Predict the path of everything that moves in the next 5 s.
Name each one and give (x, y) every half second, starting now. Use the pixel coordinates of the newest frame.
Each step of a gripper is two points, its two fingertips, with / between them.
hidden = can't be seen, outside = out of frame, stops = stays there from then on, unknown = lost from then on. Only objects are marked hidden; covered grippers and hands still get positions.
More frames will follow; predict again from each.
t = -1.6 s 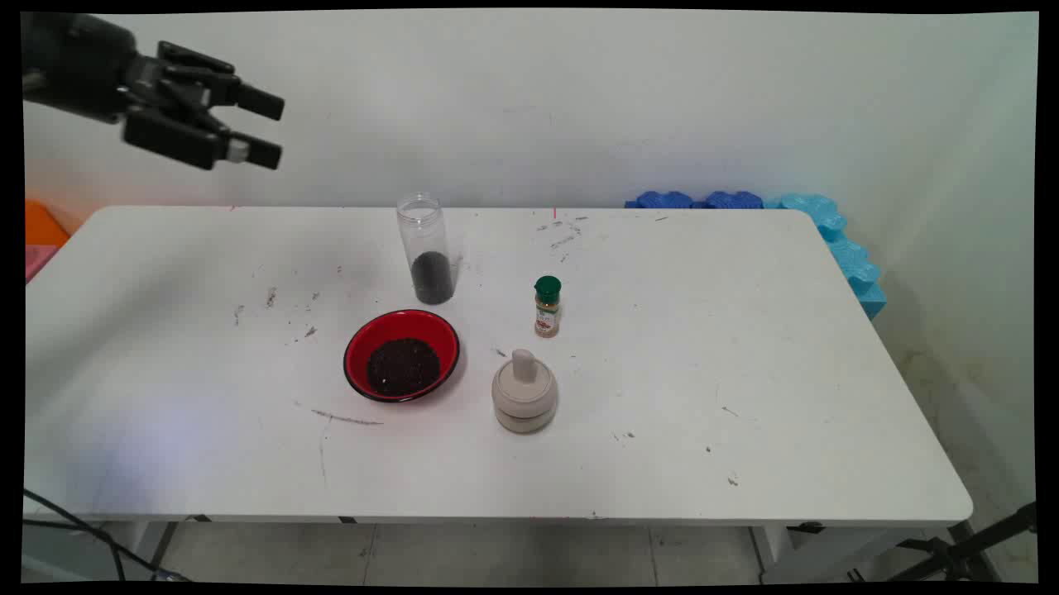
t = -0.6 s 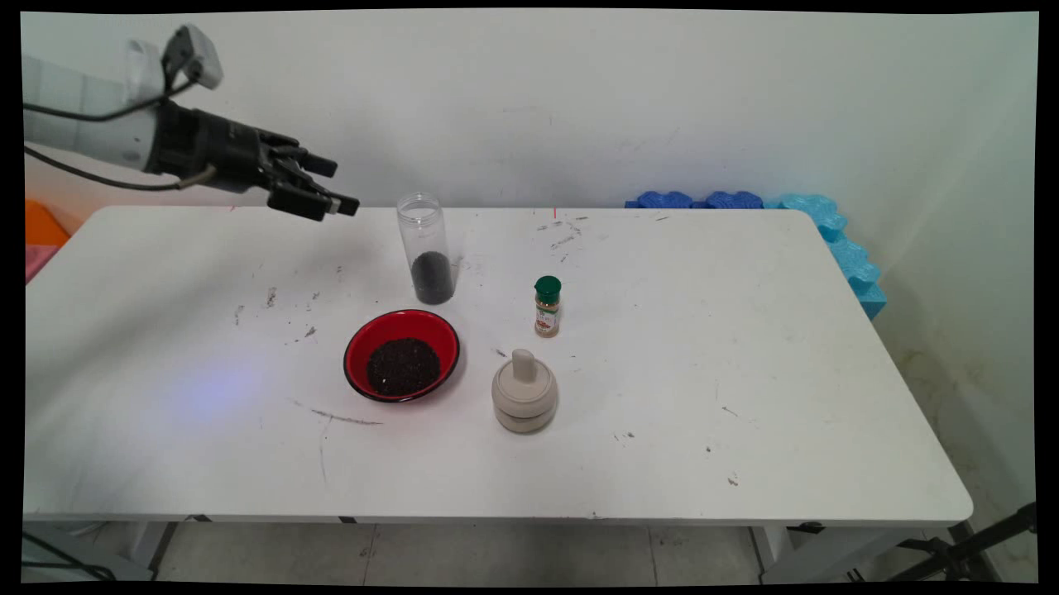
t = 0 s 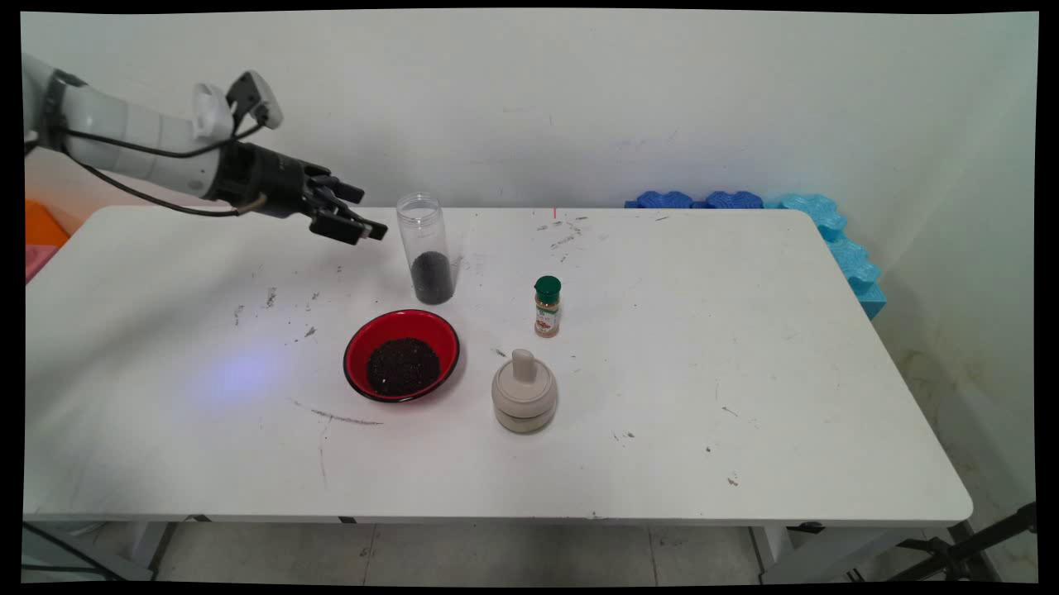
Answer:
clear plastic bottle with dark grains: (425, 250) (425, 250) (426, 247) (426, 240) (427, 233) (420, 218) (403, 196) (372, 204) (341, 256) (346, 294) (362, 318)
black two-finger robot gripper: (386, 233)/(364, 195) (405, 240)/(384, 203) (419, 242)/(398, 206) (424, 234)/(403, 201) (429, 227)/(409, 196) (424, 211)/(406, 181) (402, 187)/(388, 154) (366, 192)/(359, 156) (332, 242)/(335, 205) (341, 275)/(341, 244) (361, 293)/(356, 275)

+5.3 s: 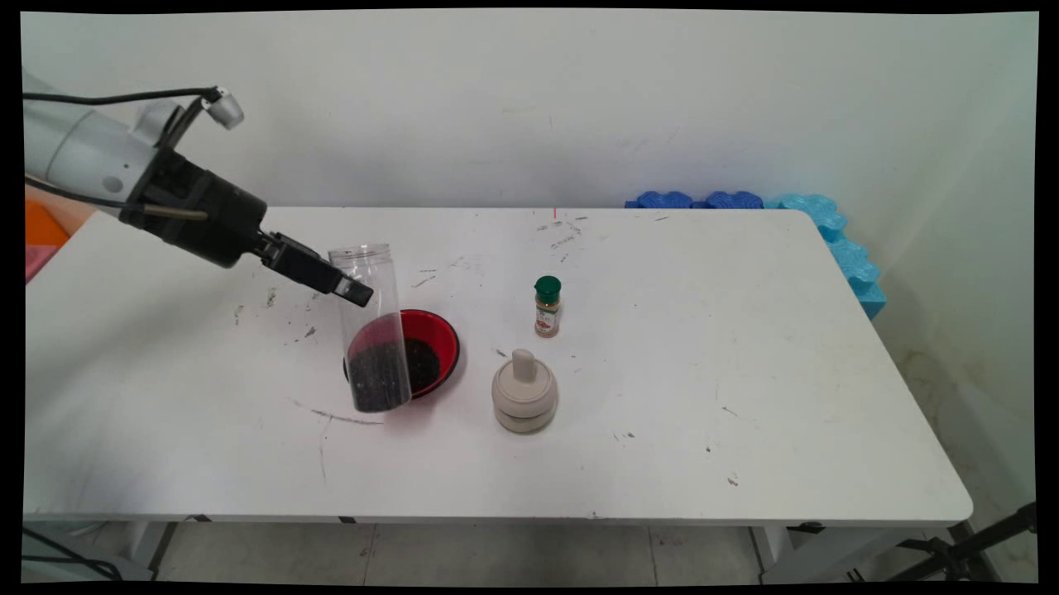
clear plastic bottle with dark grains: (371, 327) (380, 346) (391, 352) (396, 359) (406, 356) (416, 351) (423, 344) (428, 338) (431, 331) (432, 323) (433, 316)
black two-finger robot gripper: (371, 297)/(362, 291) (380, 306)/(364, 317) (389, 306)/(366, 334) (392, 310)/(366, 344) (399, 306)/(372, 345) (407, 300)/(380, 345) (414, 294)/(386, 340) (415, 291)/(389, 339) (418, 287)/(391, 336) (417, 282)/(393, 333) (415, 276)/(393, 329)

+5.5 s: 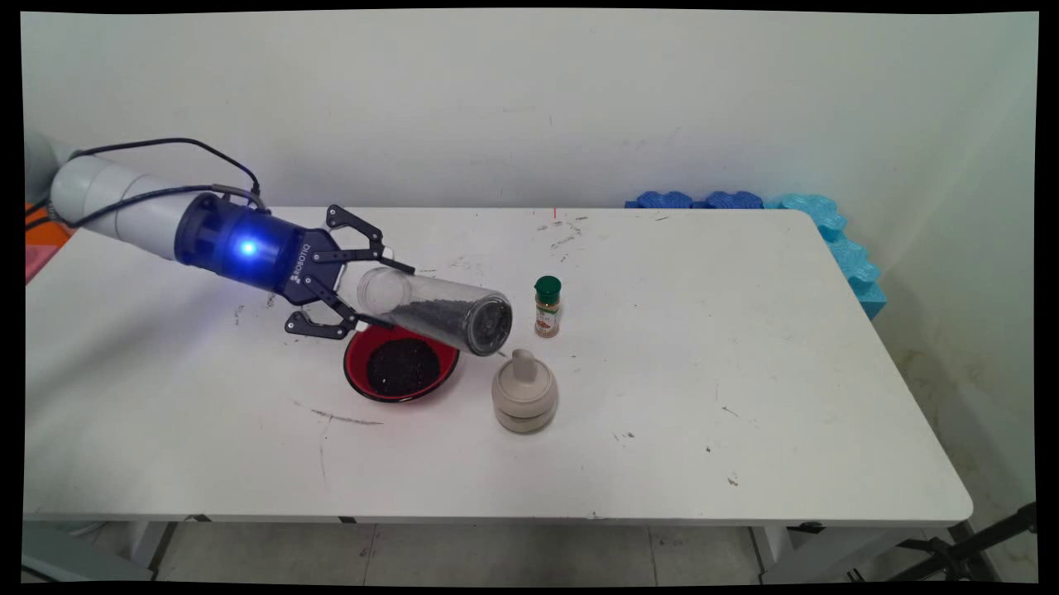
clear plastic bottle with dark grains: (434, 309) (435, 302) (437, 295) (439, 288) (441, 281) (442, 275) (443, 269) (444, 267) (444, 265) (444, 264) (447, 257)
black two-finger robot gripper: (414, 271)/(394, 326) (414, 265)/(395, 321) (414, 259)/(396, 316) (414, 254)/(397, 312) (415, 250)/(399, 308) (416, 245)/(401, 305) (417, 241)/(402, 300) (417, 239)/(402, 298) stops

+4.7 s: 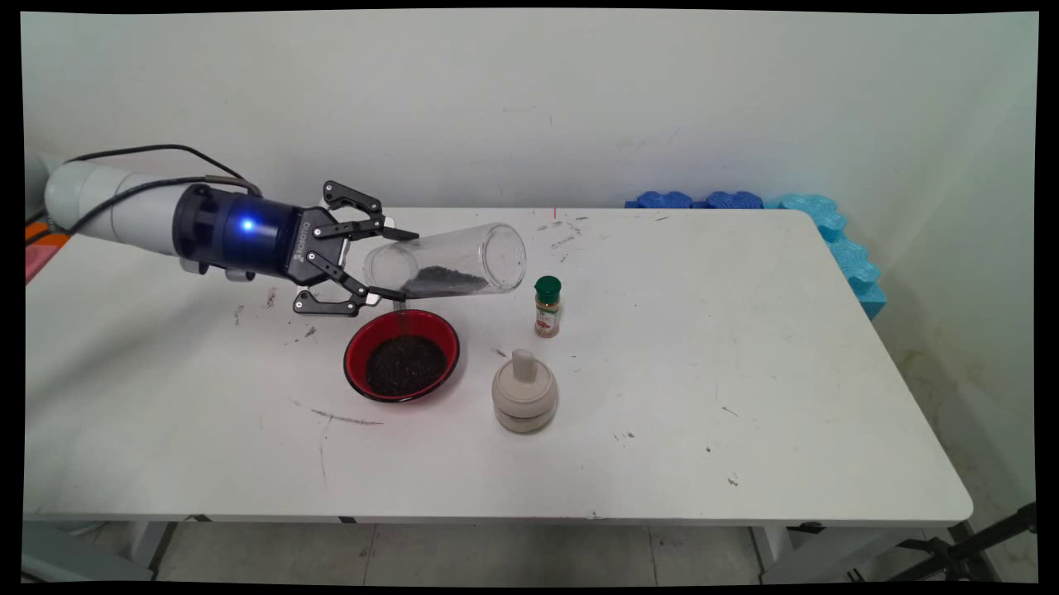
clear plastic bottle with dark grains: (445, 263) (447, 252) (445, 246) (441, 242) (438, 244) (436, 249) (434, 254) (432, 255) (430, 244) (427, 231) (426, 209)
black two-finger robot gripper: (419, 236)/(405, 296) (419, 229)/(407, 289) (417, 224)/(406, 285) (414, 221)/(403, 283) (410, 222)/(400, 283) (410, 225)/(398, 286) (407, 226)/(396, 284) (408, 220)/(394, 276) (408, 203)/(393, 258) (407, 183)/(392, 238) (410, 164)/(393, 207)

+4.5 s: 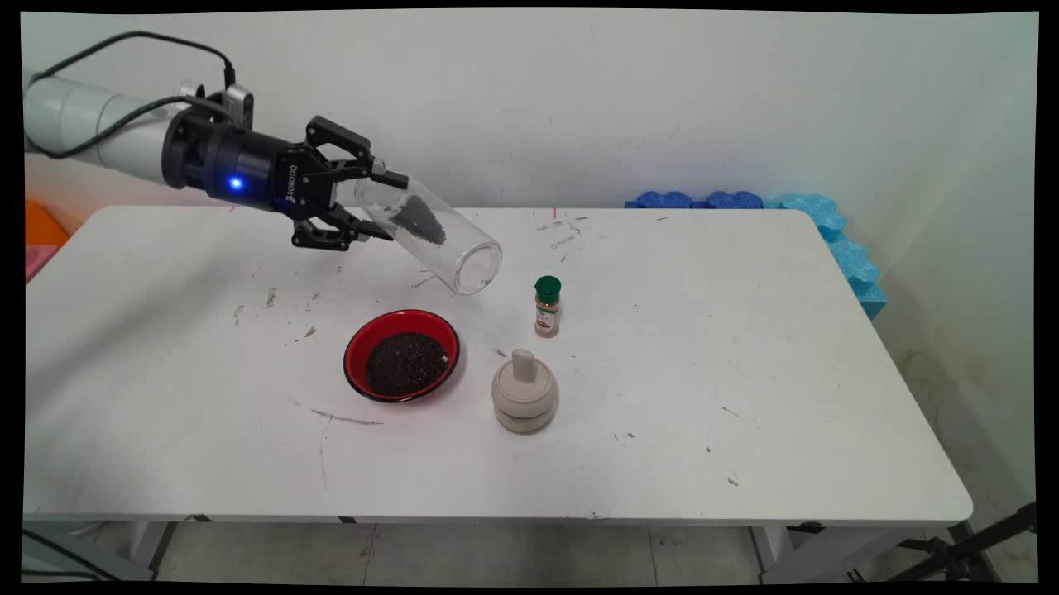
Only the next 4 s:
clear plastic bottle with dark grains: (427, 230) (426, 208) (424, 186) (418, 166) (412, 174) (410, 195) (416, 227) (423, 249) (427, 256)
black two-finger robot gripper: (407, 182)/(392, 236) (410, 163)/(393, 204) (412, 146)/(394, 172) (409, 134)/(392, 137) (408, 154)/(393, 138) (409, 184)/(396, 155) (417, 217)/(403, 186) (425, 240)/(411, 210) (430, 251)/(415, 221)

